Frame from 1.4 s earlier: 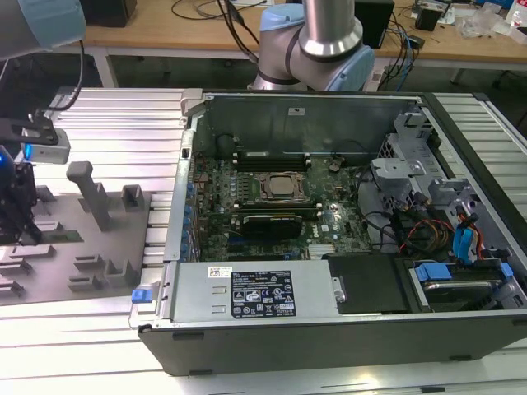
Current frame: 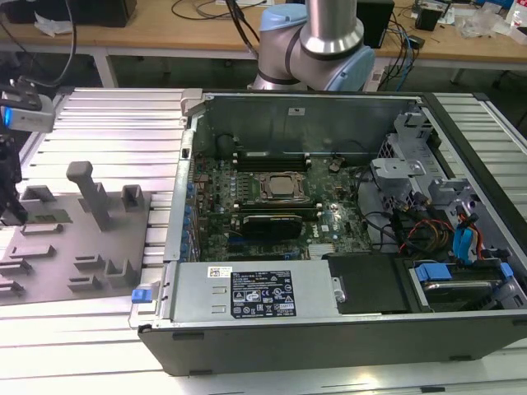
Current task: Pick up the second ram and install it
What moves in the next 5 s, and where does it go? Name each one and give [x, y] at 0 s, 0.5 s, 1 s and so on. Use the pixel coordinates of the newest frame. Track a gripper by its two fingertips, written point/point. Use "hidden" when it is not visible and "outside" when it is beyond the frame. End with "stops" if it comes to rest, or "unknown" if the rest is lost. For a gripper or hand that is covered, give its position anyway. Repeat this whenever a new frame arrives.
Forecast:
green RAM stick: [20, 217] [15, 208] [11, 198] [7, 188] [5, 176] [3, 164] [4, 155] [9, 152] [15, 149] [21, 146] [26, 142]
robot gripper: [15, 222]/[17, 216] [10, 213]/[13, 207] [5, 203]/[8, 197] [1, 193]/[3, 188] outside outside outside outside outside outside [22, 149]/[25, 142]

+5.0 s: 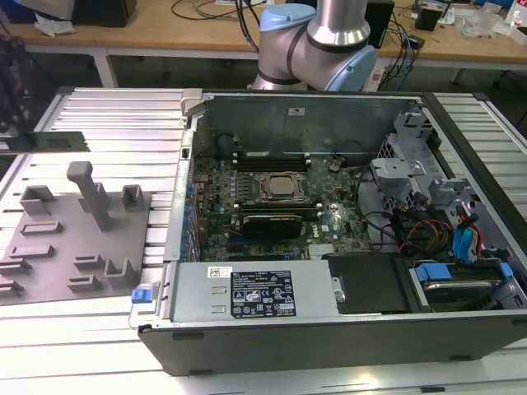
green RAM stick: [26, 142] [51, 142] [76, 142] [101, 142] [130, 140] [162, 139] [200, 137] [230, 136] [250, 138] [269, 139] [289, 141]
robot gripper: [22, 149]/[25, 142] [49, 149]/[51, 142] [76, 148]/[78, 142] [103, 148]/[104, 142] [131, 147]/[133, 140] [162, 146]/[163, 139] [201, 144]/[202, 137] [232, 143]/[233, 136] [252, 144]/[252, 138] [272, 145]/[272, 139] [292, 147]/[292, 140]

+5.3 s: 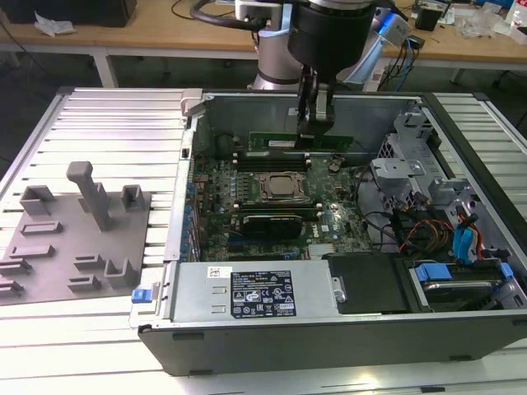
green RAM stick: [301, 142] [306, 144] [312, 150] [319, 156] [319, 157] [319, 157] [319, 157] [319, 158] [317, 162] stops
robot gripper: [304, 147]/[304, 141] [309, 150]/[309, 144] [316, 155]/[316, 149] [323, 161]/[323, 155] [323, 161]/[323, 155] [323, 162]/[323, 155] [323, 162]/[323, 155] [322, 163]/[322, 156] [319, 166]/[319, 161] stops

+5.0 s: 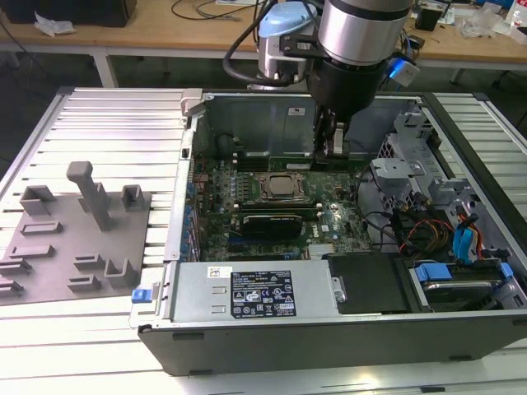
green RAM stick: [315, 165] [315, 168] [314, 171] [313, 174] [309, 175] [306, 177] [302, 180] [297, 184] [292, 189] [286, 193] [283, 196]
robot gripper: [319, 170]/[319, 164] [318, 172]/[318, 167] [317, 175]/[317, 169] [316, 178]/[316, 172] [312, 180]/[312, 174] [309, 181]/[309, 176] [304, 184]/[304, 178] [299, 188]/[299, 183] [294, 192]/[294, 187] [287, 197]/[287, 192] [284, 199]/[284, 194]

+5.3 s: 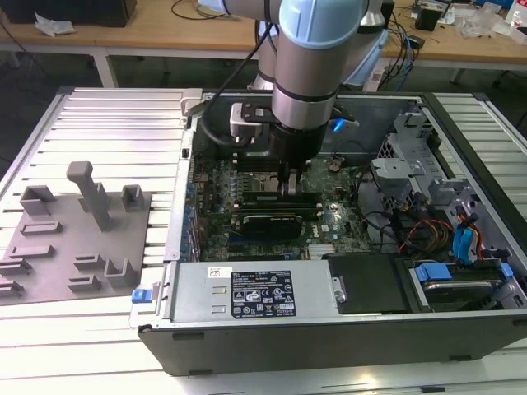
robot gripper: [283, 201]/[283, 196] [282, 202]/[282, 197] [281, 203]/[281, 198] [281, 203]/[281, 198] [281, 204]/[281, 199] [281, 204]/[281, 199] [281, 205]/[281, 200] [281, 205]/[281, 200] [281, 207]/[281, 200] [281, 204]/[281, 193] [282, 196]/[282, 184]

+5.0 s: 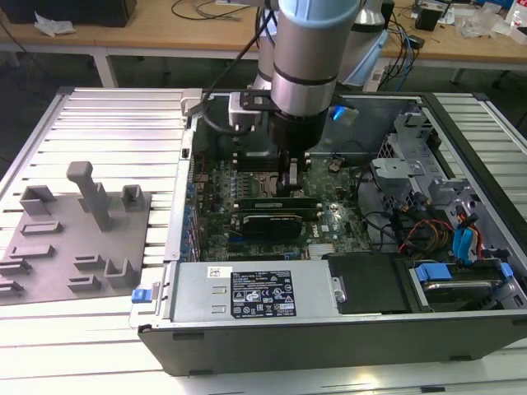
robot gripper: [282, 196]/[282, 184] [284, 191]/[284, 179] [284, 188]/[284, 179] [285, 188]/[285, 182] [288, 188]/[288, 184] [293, 190]/[293, 187] [299, 194]/[299, 191] [306, 197]/[306, 194] stops

